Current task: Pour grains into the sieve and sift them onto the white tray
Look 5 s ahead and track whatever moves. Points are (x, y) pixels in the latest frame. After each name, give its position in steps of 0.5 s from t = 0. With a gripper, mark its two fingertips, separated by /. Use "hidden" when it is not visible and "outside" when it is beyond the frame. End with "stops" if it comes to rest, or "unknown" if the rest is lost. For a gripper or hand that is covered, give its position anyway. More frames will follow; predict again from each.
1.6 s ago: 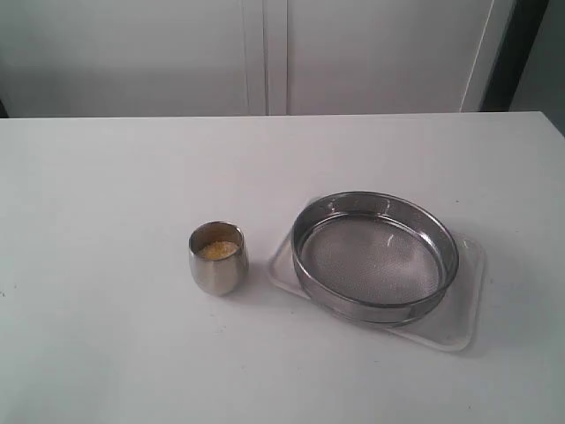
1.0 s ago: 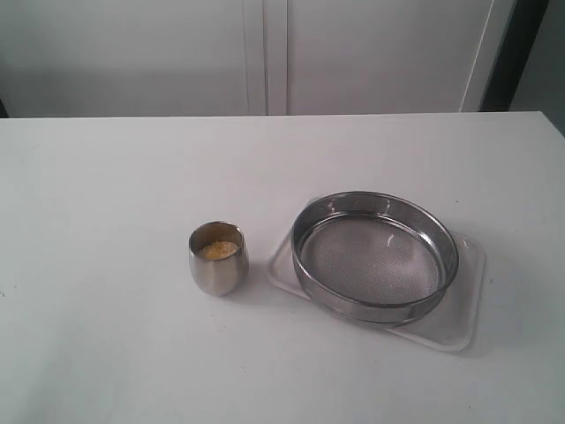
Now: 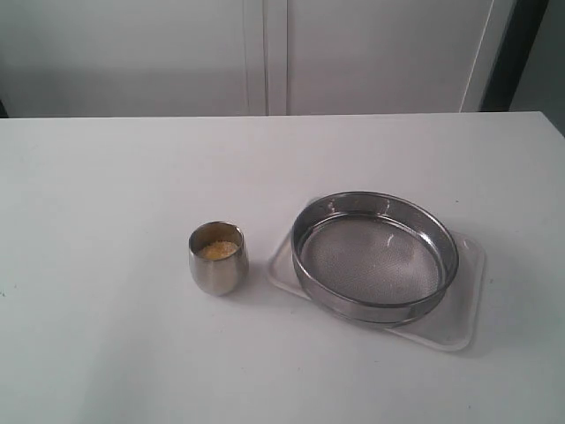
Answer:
small steel cup: (218, 258) (218, 258) (218, 258) (218, 258) (218, 258) (218, 258) (218, 258) (218, 257) (220, 253) (220, 246) (218, 239)
yellow and white grains: (218, 252) (218, 252) (218, 252) (218, 252) (218, 252) (218, 252) (218, 252) (218, 251) (219, 247) (219, 240) (217, 234)
robot's left gripper: outside outside outside outside (98, 202)/(101, 202) (138, 254)/(153, 269) (130, 240)/(174, 284) (175, 230)/(214, 277) (203, 225)/(241, 269) (225, 217)/(262, 256) (224, 206)/(262, 243)

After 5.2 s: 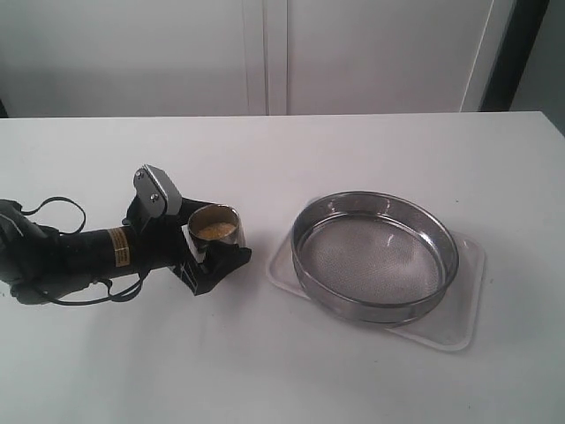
small steel cup: (217, 237) (216, 237) (214, 230) (214, 229) (214, 229) (215, 230) (215, 227) (215, 223) (215, 218) (215, 187) (204, 146)
yellow and white grains: (216, 232) (216, 232) (214, 226) (214, 225) (214, 225) (215, 225) (215, 222) (214, 217) (214, 212) (214, 181) (204, 141)
robot's left gripper: (223, 206)/(262, 242) (222, 213)/(261, 248) (223, 199)/(263, 233) (224, 199)/(263, 233) (225, 208)/(264, 243) (225, 210)/(263, 246) (224, 211)/(263, 243) (227, 211)/(259, 235) (228, 213)/(259, 233) (233, 174)/(264, 196) (224, 140)/(258, 163)

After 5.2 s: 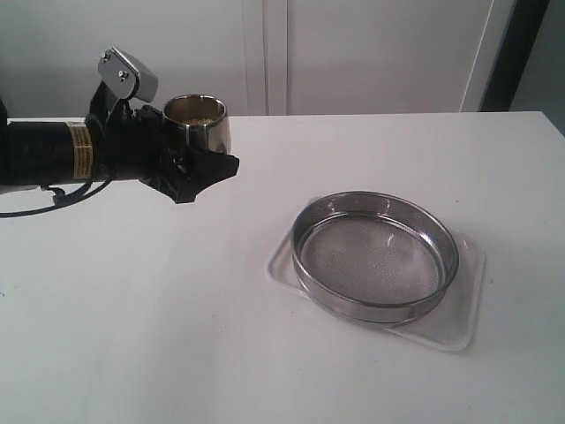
small steel cup: (198, 131) (221, 121) (244, 111) (267, 101) (273, 110) (282, 102) (259, 122) (270, 136) (281, 149) (299, 168) (305, 185)
yellow and white grains: (198, 125) (221, 115) (244, 105) (267, 95) (274, 105) (282, 96) (264, 116) (278, 131) (291, 147) (312, 170) (320, 193)
robot's left gripper: (214, 131)/(251, 154) (245, 146)/(290, 179) (245, 122)/(294, 162) (264, 96)/(313, 135) (269, 107)/(317, 143) (281, 94)/(330, 130) (250, 103)/(298, 143) (248, 128)/(288, 177) (273, 117)/(303, 177) (296, 136)/(320, 196) (306, 156)/(323, 216)

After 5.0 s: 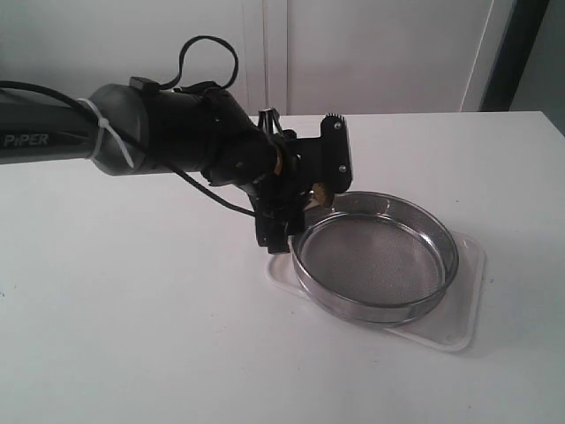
small steel cup: (305, 185) (318, 192) (325, 204) (336, 208) (339, 216) (348, 220) (360, 216) (360, 205) hidden hidden hidden
yellow and white grains: (320, 193) (335, 202) (341, 217) (352, 222) (354, 247) (362, 261) (371, 265) (369, 262) (367, 260) stops
robot's left gripper: (306, 156)/(323, 216) (322, 160)/(333, 220) (332, 172)/(336, 233) (342, 175)/(342, 236) (346, 181)/(332, 239) (369, 177)/(343, 232) (384, 172)/(352, 225) (385, 158)/(348, 209) (383, 141)/(336, 183) (371, 131)/(320, 169) (393, 138)/(340, 175)

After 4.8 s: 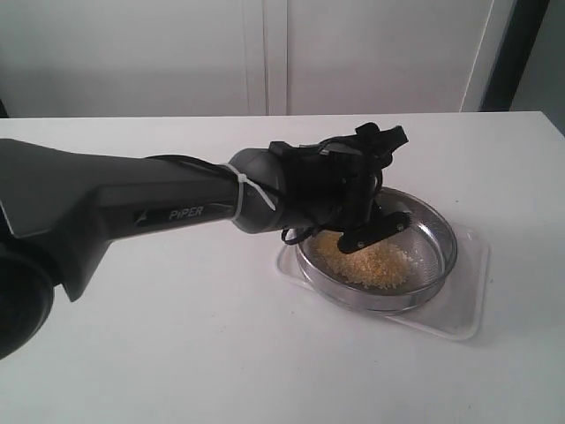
small steel cup: hidden hidden hidden hidden (314, 120) (266, 127) (223, 139) (197, 142) (183, 133) (169, 141) (185, 174)
robot's left gripper: (384, 138)/(333, 176) (390, 149)/(338, 185) (384, 160)/(332, 196) (366, 139)/(345, 200) (290, 103)/(340, 145) (249, 123)/(303, 151) (208, 139)/(265, 165) (179, 152)/(237, 175) (184, 123)/(245, 141) (154, 133)/(214, 143) (177, 168)/(231, 183)

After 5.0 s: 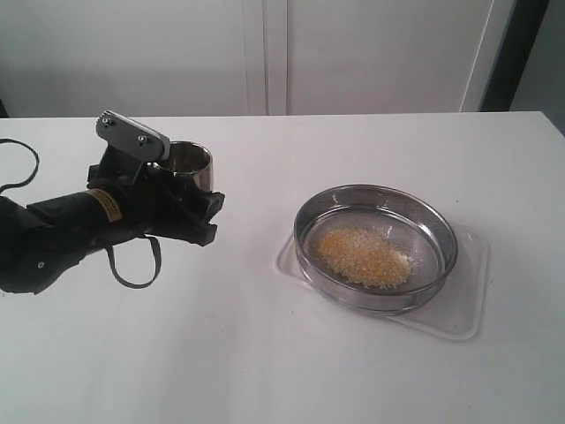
small steel cup: (185, 174) (164, 181) (179, 181) (187, 182) (188, 185) (188, 185) (188, 185) (186, 187) (184, 188) stops
robot's left gripper: (177, 168)/(231, 183) (159, 176)/(209, 185) (182, 171)/(226, 183) (183, 178)/(226, 190) (182, 176)/(226, 189) (184, 179)/(227, 194) (184, 179)/(227, 195) (180, 176)/(232, 197) (175, 176)/(228, 199) (168, 170)/(224, 190) (153, 164)/(213, 182)

